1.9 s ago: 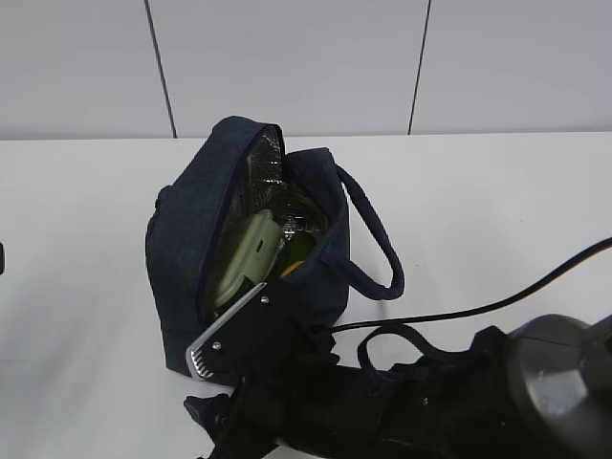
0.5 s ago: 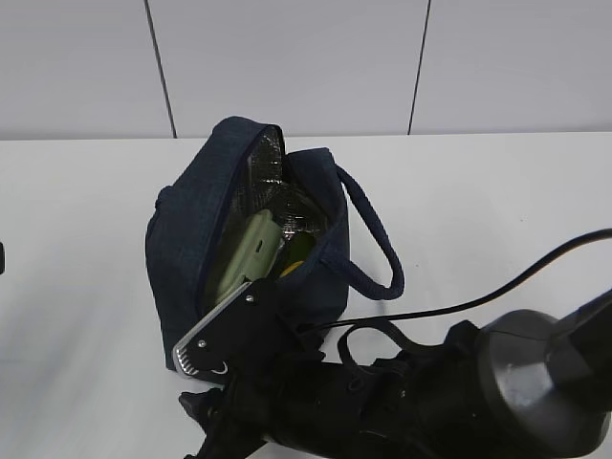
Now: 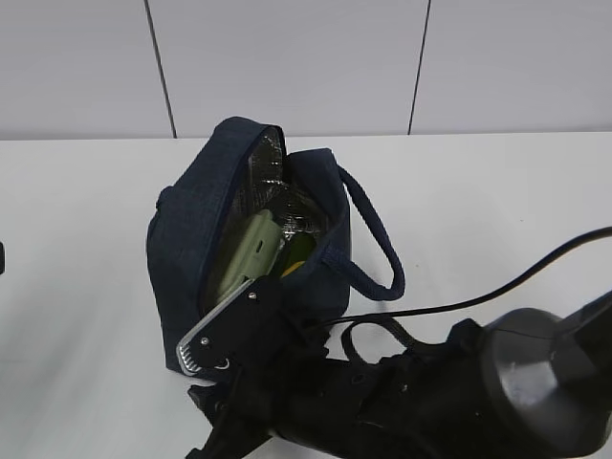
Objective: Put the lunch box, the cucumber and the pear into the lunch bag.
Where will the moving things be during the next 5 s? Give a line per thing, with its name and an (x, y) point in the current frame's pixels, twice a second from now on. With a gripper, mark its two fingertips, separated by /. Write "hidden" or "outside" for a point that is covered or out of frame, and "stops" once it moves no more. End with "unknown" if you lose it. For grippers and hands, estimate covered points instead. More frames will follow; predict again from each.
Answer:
robot's left gripper: outside outside outside outside outside/(0, 273) (37, 332)/(52, 350) (83, 337)/(95, 362) (117, 322)/(127, 351) (146, 303)/(157, 327) (166, 307)/(168, 312) (170, 311)/(170, 311)
robot's right gripper: (198, 398)/(227, 365) (203, 387)/(222, 367) (216, 377)/(216, 377) (212, 352)/(212, 352) (206, 318)/(206, 318) (194, 304)/(194, 304) (181, 293)/(181, 293) (181, 296)/(181, 296) (182, 297)/(182, 297) (183, 299)/(183, 299) (179, 293)/(179, 293)

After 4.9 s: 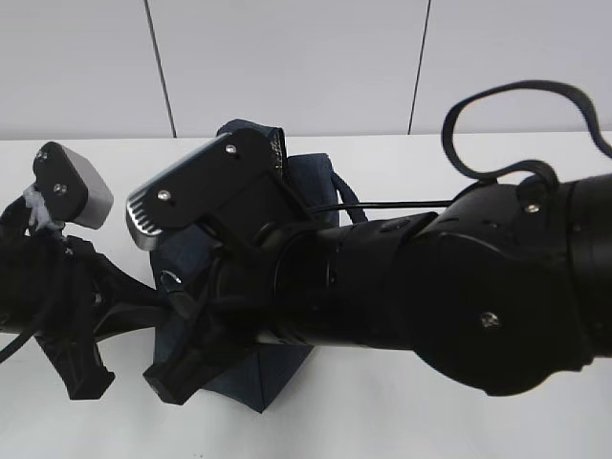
dark blue lunch bag: (245, 268) (246, 269) (246, 267) (249, 267) (252, 267) (255, 268) (258, 269) (257, 270) (250, 276) (246, 285) (242, 291)
robot's left gripper: (169, 311)/(170, 311) (172, 312)/(172, 312) (172, 315)/(172, 315) (172, 315)/(172, 315) (172, 305)/(183, 328) (178, 283)/(195, 305) (213, 332)/(215, 334) (210, 332)/(211, 333) (185, 338)/(186, 339) (178, 350)/(178, 351) (168, 372)/(169, 373)
robot's right gripper: (181, 297)/(181, 297) (204, 258)/(204, 258) (205, 214)/(205, 214) (223, 187)/(223, 187) (225, 193)/(225, 193) (226, 200)/(226, 200) (227, 205)/(227, 205) (222, 195)/(222, 195) (225, 178)/(225, 178) (256, 157)/(256, 157) (252, 154)/(252, 154)

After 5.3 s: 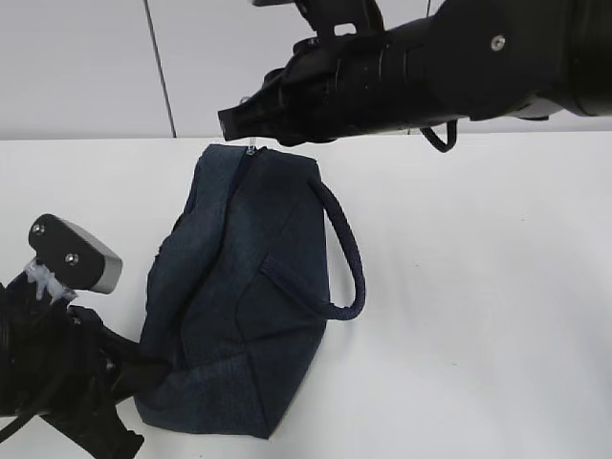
robot's left gripper: (166, 376)/(167, 376) (166, 377)/(166, 378) (166, 377)/(167, 378) (162, 367)/(163, 368) (162, 367)/(162, 368) (157, 370)/(161, 374) (140, 341)/(169, 373) (97, 280)/(133, 309) (114, 283)/(143, 326) (46, 293)/(69, 334) outside/(4, 304)
robot's right gripper: (262, 111)/(262, 111) (281, 106)/(281, 106) (283, 118)/(283, 118) (306, 139)/(306, 139) (302, 146)/(302, 146) (302, 142)/(316, 145) (294, 89)/(329, 93) (298, 81)/(332, 80) (306, 75)/(340, 75) (322, 97)/(357, 96) (413, 164)/(452, 154)

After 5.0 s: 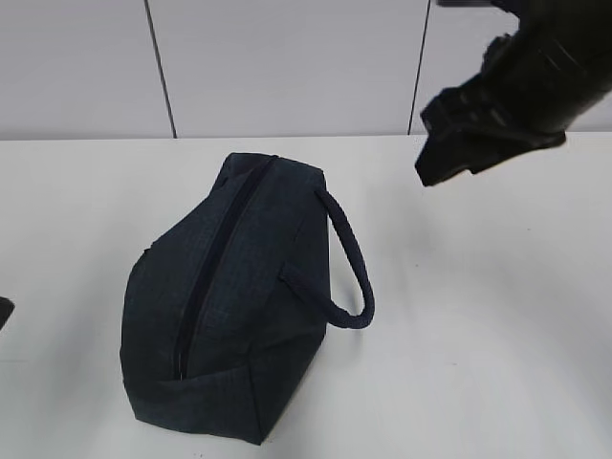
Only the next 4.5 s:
robot's right gripper: (421, 174)/(460, 164) (554, 288)/(597, 266) outside outside stops

